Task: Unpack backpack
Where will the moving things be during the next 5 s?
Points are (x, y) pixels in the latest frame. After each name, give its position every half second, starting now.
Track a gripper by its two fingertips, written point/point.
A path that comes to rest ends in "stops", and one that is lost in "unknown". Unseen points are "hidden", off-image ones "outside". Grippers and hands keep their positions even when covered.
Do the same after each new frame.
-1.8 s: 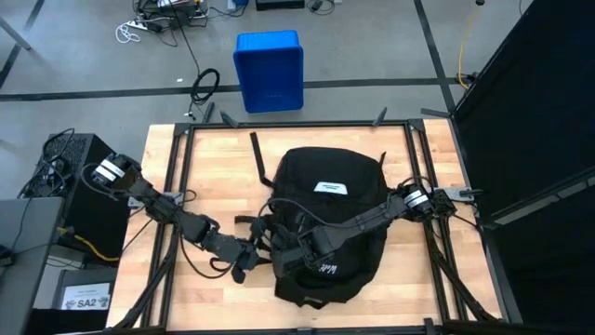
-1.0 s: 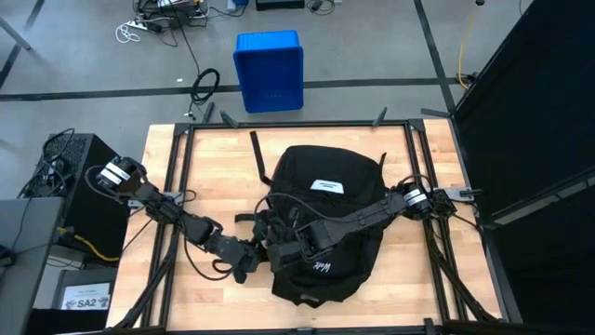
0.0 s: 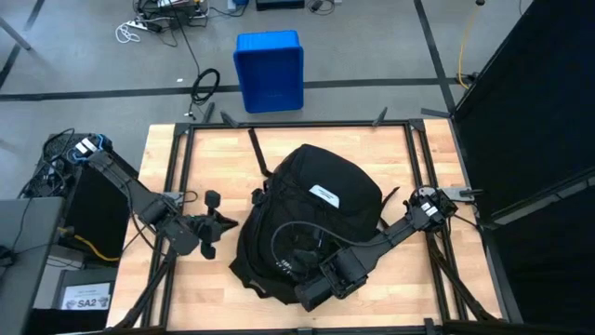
black backpack: (309, 223) (309, 224) (320, 234) (324, 238) (325, 238) (340, 234) (344, 237) stops
robot's left gripper: (239, 224)/(239, 224) (243, 238)/(243, 238) (263, 275)/(263, 275) (257, 256)/(257, 256) (256, 224)/(256, 224) (258, 225)/(258, 225) (262, 237)/(262, 237) (264, 240)/(263, 242) (269, 230)/(267, 242) (276, 240)/(276, 241) (273, 241)/(272, 244)
robot's right gripper: (303, 255)/(303, 255) (300, 257)/(300, 256) (297, 250)/(298, 250) (272, 251)/(272, 251) (272, 256)/(272, 256) (314, 257)/(314, 257) (310, 265)/(310, 265) (283, 252)/(283, 249) stops

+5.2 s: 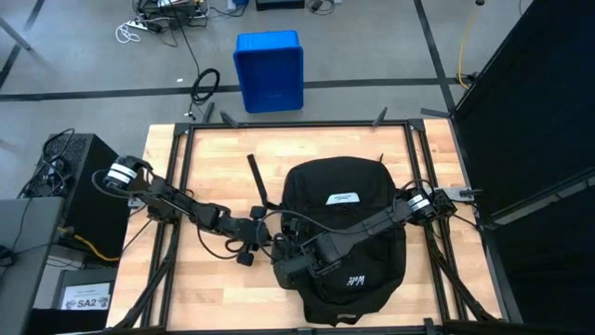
robot's left gripper: (272, 239)/(271, 244) (274, 236)/(274, 236) (270, 235)/(270, 235) (275, 233)/(275, 233) (274, 235)/(274, 235) (274, 233)/(274, 235) (273, 226)/(269, 238) (269, 231)/(266, 243) (268, 233)/(264, 245) (268, 233)/(264, 245) (272, 248)/(267, 259)
robot's right gripper: (281, 252)/(282, 245) (281, 252)/(282, 246) (277, 247)/(279, 239) (275, 245)/(279, 227) (281, 227)/(284, 216) (284, 223)/(284, 223) (304, 214)/(304, 214) (315, 218)/(315, 218) (325, 219)/(329, 216) (316, 210)/(331, 198) (281, 256)/(285, 242)

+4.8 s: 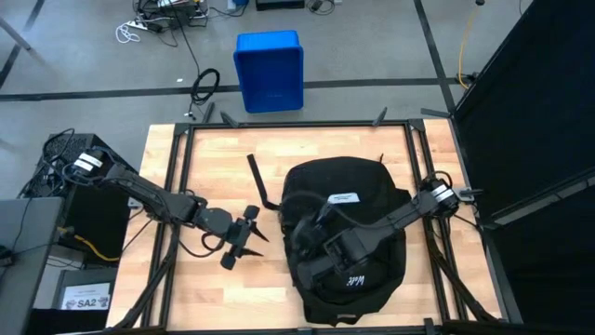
black backpack: (344, 238) (344, 238) (352, 237) (359, 236) (359, 235) (360, 233) (361, 230) (359, 236) (348, 235) stops
robot's left gripper: (269, 243)/(263, 255) (277, 230)/(273, 241) (283, 213)/(280, 224) (288, 220)/(284, 231) (300, 228)/(296, 238) (306, 227)/(301, 237) (303, 225)/(303, 225) (298, 250)/(298, 250) (296, 262)/(296, 262) (297, 262)/(297, 262) (295, 253)/(295, 253)
robot's right gripper: (292, 234)/(301, 219) (289, 262)/(291, 255) (319, 262)/(319, 262) (322, 259)/(323, 259) (315, 245)/(316, 243) (309, 247)/(313, 238) (308, 246)/(312, 238) (311, 253)/(315, 243) (303, 263)/(307, 252) (304, 260)/(304, 259) (312, 263)/(312, 263)

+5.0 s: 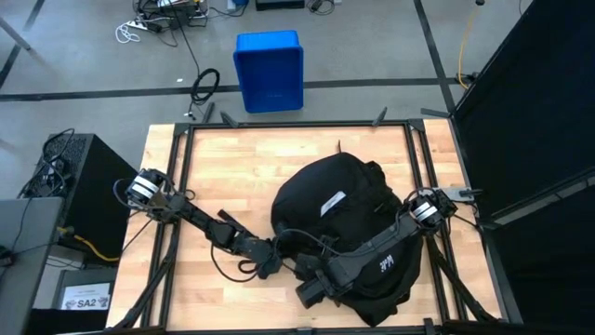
black backpack: (350, 234) (346, 229) (337, 218) (335, 217) (334, 216) (333, 216) (332, 217) (330, 216) (324, 213) (313, 212) (305, 218)
robot's left gripper: (295, 253)/(295, 253) (289, 240)/(289, 240) (275, 217)/(275, 217) (273, 215)/(271, 225) (279, 249)/(272, 262) (299, 252)/(293, 266) (303, 249)/(298, 261) (302, 246)/(302, 246) (280, 233)/(280, 233) (255, 217)/(255, 217) (253, 228)/(251, 236)
robot's right gripper: (312, 263)/(312, 263) (331, 275)/(331, 275) (331, 276)/(331, 276) (316, 268)/(316, 268) (309, 258)/(309, 258) (300, 256)/(300, 256) (296, 256)/(296, 256) (293, 256)/(293, 256) (322, 270)/(322, 270) (343, 265)/(343, 265) (332, 265)/(332, 265)

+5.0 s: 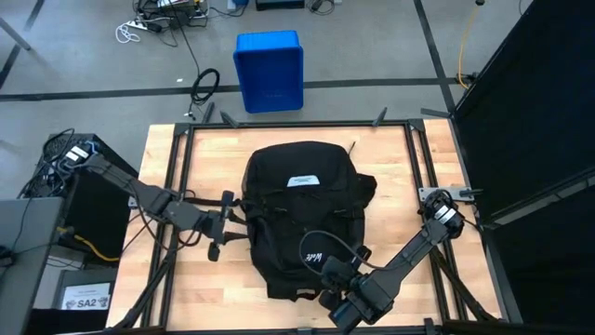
black backpack: (305, 218) (305, 218) (305, 218) (304, 214) (284, 221) (267, 226) (261, 224) stops
robot's left gripper: (253, 228)/(251, 236) (271, 251)/(266, 263) (291, 261)/(286, 272) (287, 246)/(287, 246) (254, 240)/(254, 240) (237, 243)/(237, 243) (235, 246)/(235, 246) (233, 242)/(233, 242) stops
robot's right gripper: (332, 265)/(332, 265) (327, 260)/(327, 260) (326, 261)/(326, 261) (326, 264)/(326, 264) (331, 259)/(331, 259) (334, 230)/(334, 230) (330, 202)/(330, 202) (321, 220)/(325, 215) (311, 244)/(322, 232) (322, 231)/(332, 223) (330, 229)/(336, 222)

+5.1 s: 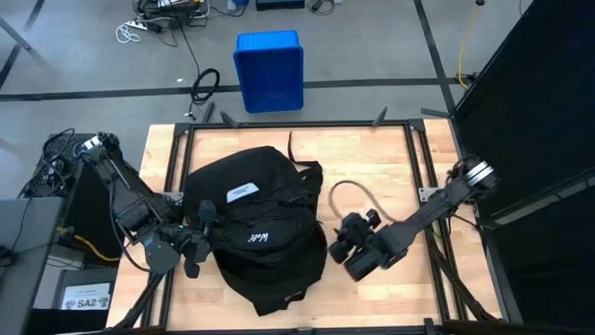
robot's left gripper: (232, 242)/(232, 242) (235, 239)/(235, 239) (239, 227)/(238, 233) (245, 222)/(243, 237) (283, 248)/(279, 262) (304, 238)/(301, 253) (308, 226)/(308, 240) (304, 220)/(304, 234) (302, 212)/(301, 225) (303, 228)/(303, 230) (298, 225)/(298, 225)
robot's right gripper: (335, 229)/(341, 223) (317, 232)/(322, 224) (314, 236)/(318, 230) (310, 231)/(310, 231) (307, 229)/(307, 229) (306, 227)/(306, 227) (301, 225)/(301, 225) (301, 226)/(301, 226) (301, 229)/(301, 229) (301, 230)/(301, 230) (306, 244)/(307, 241)

